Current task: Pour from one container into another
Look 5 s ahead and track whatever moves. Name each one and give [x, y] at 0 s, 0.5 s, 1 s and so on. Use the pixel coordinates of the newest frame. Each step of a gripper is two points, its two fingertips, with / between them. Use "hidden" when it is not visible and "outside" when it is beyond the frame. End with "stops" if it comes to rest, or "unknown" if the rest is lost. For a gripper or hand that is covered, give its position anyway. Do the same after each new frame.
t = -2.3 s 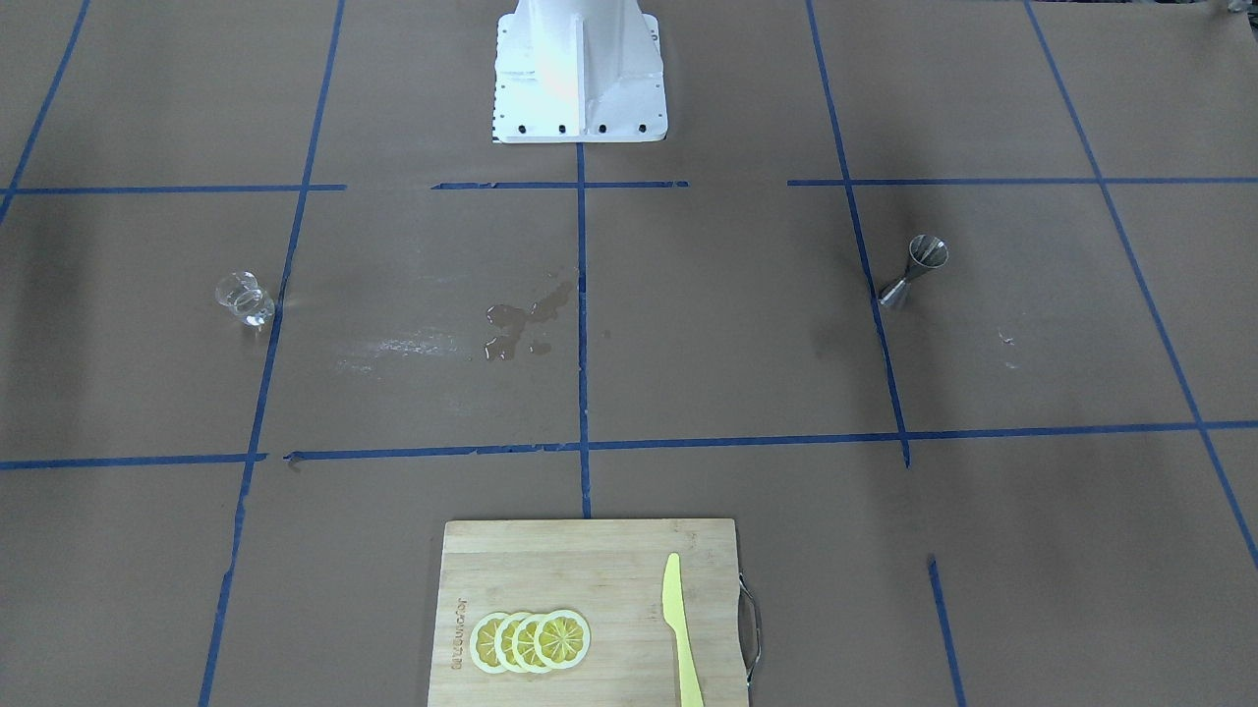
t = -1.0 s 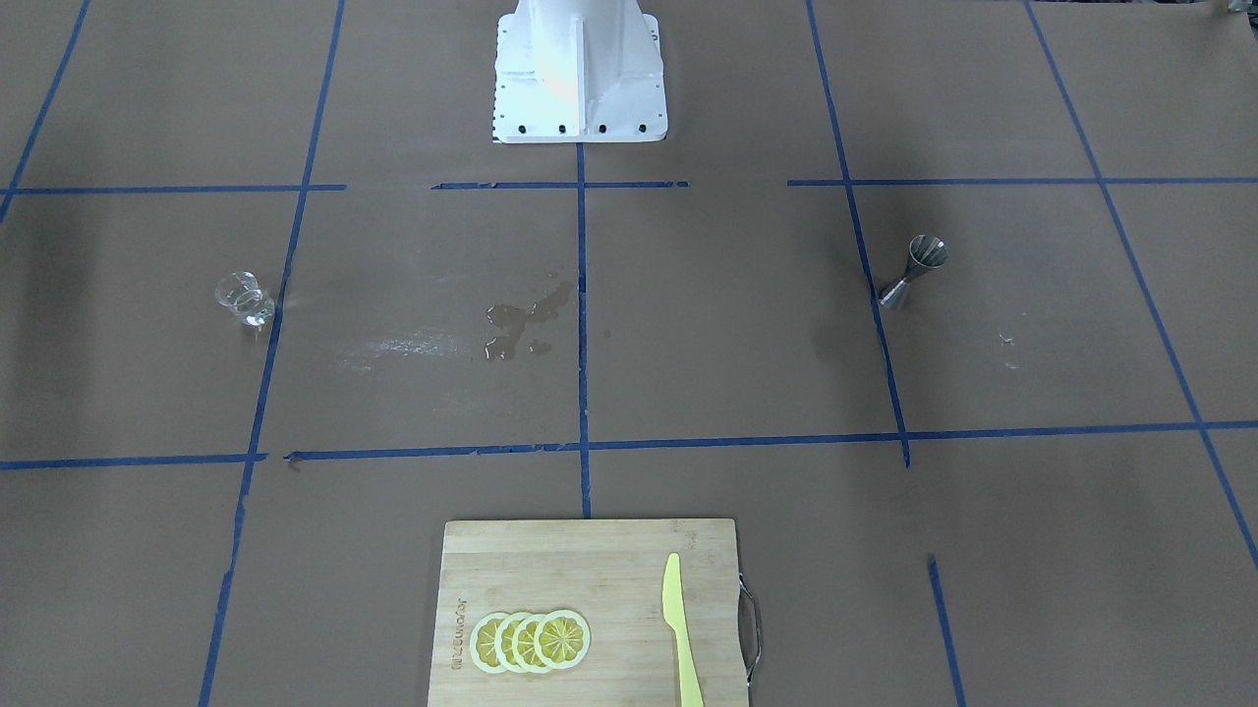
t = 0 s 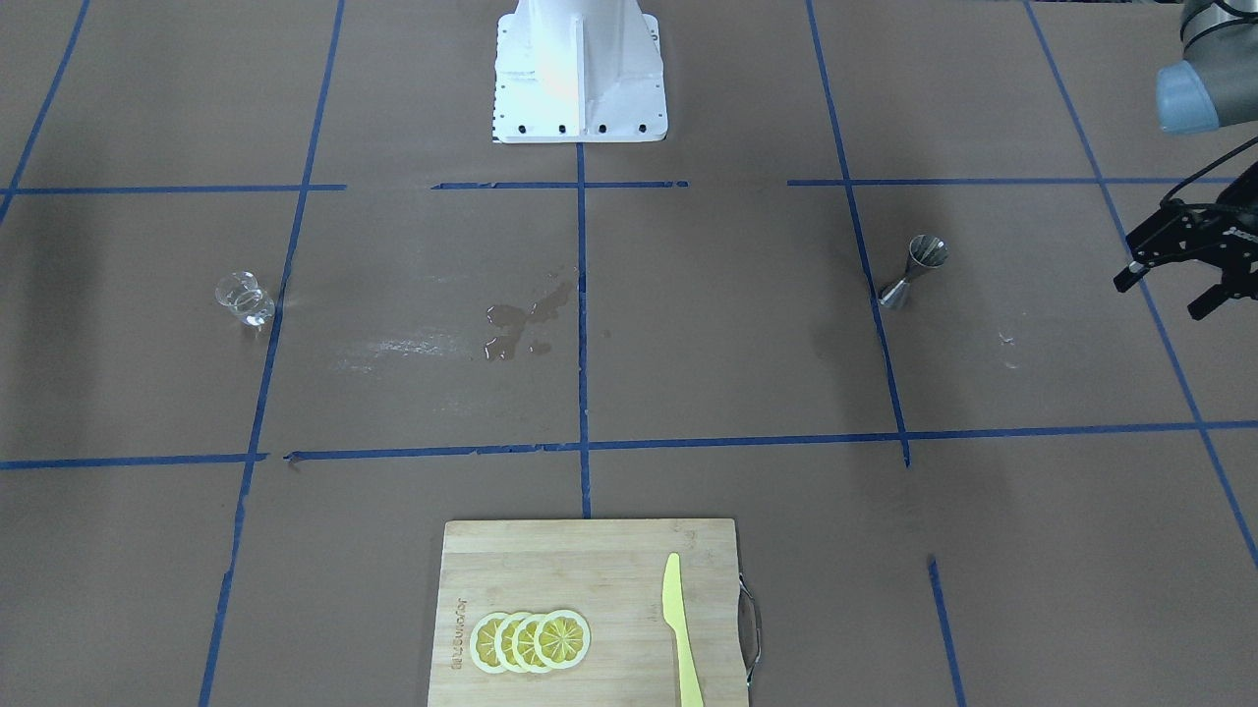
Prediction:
robot's left gripper: [1188, 313]/[1119, 287] [1060, 280]/[1000, 258] [1021, 240]/[956, 223] [980, 231]/[916, 218] [965, 228]/[903, 221] [956, 240]/[895, 239] [947, 261]/[886, 261] [942, 266]/[882, 267] [938, 269]/[878, 269] [928, 271]/[870, 271] [934, 276]/[879, 277]

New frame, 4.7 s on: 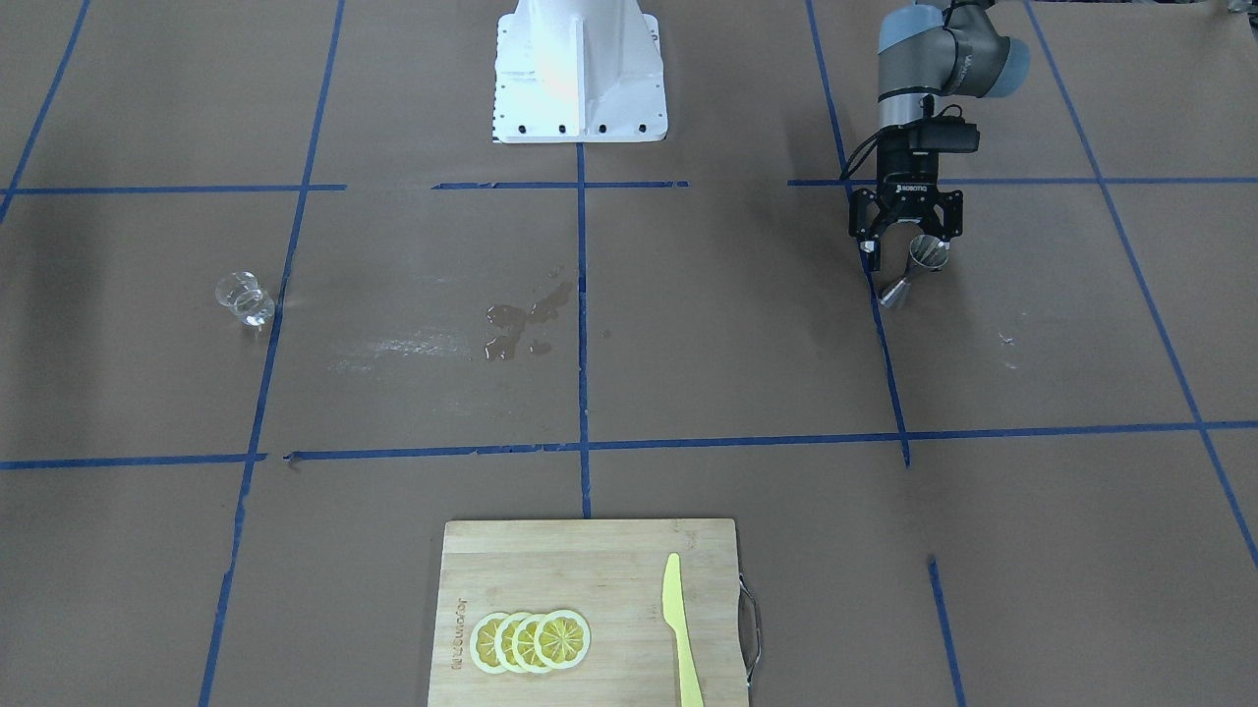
steel jigger: [914, 269] [914, 269] [914, 269] [912, 269] [910, 269] [907, 262] [904, 256] [902, 250] [901, 245] [891, 240] [877, 234]
robot's left gripper: [932, 274]/[876, 273] [933, 279]/[881, 280] [930, 282]/[876, 283] [923, 285]/[879, 286] [914, 288]/[889, 288] [912, 288]/[898, 288] [902, 274]/[888, 273] [902, 265]/[887, 263] [901, 266]/[885, 263] [892, 260]/[876, 258] [876, 258]/[860, 255]
robot's right gripper: outside outside outside outside outside outside outside outside outside outside [41, 288]/outside

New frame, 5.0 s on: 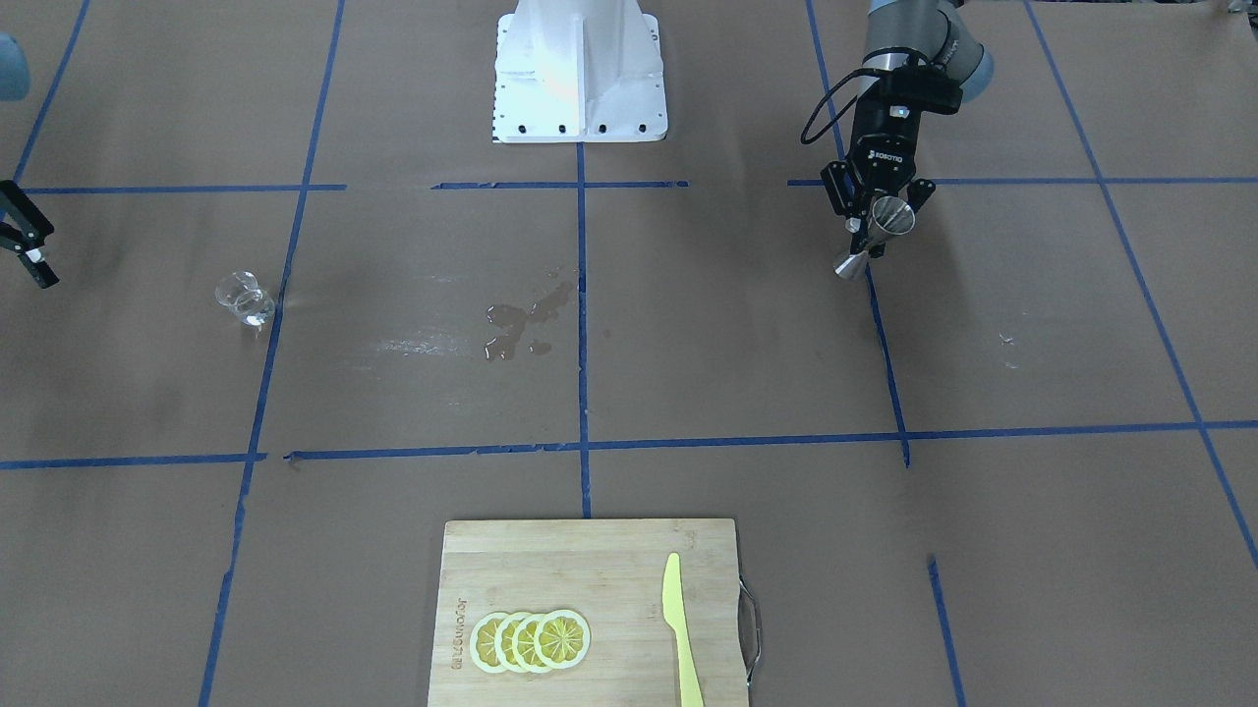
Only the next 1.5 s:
robot's right gripper: [43, 288]/outside [122, 293]/[42, 317] [213, 253]/[132, 272] [273, 210]/[196, 226]

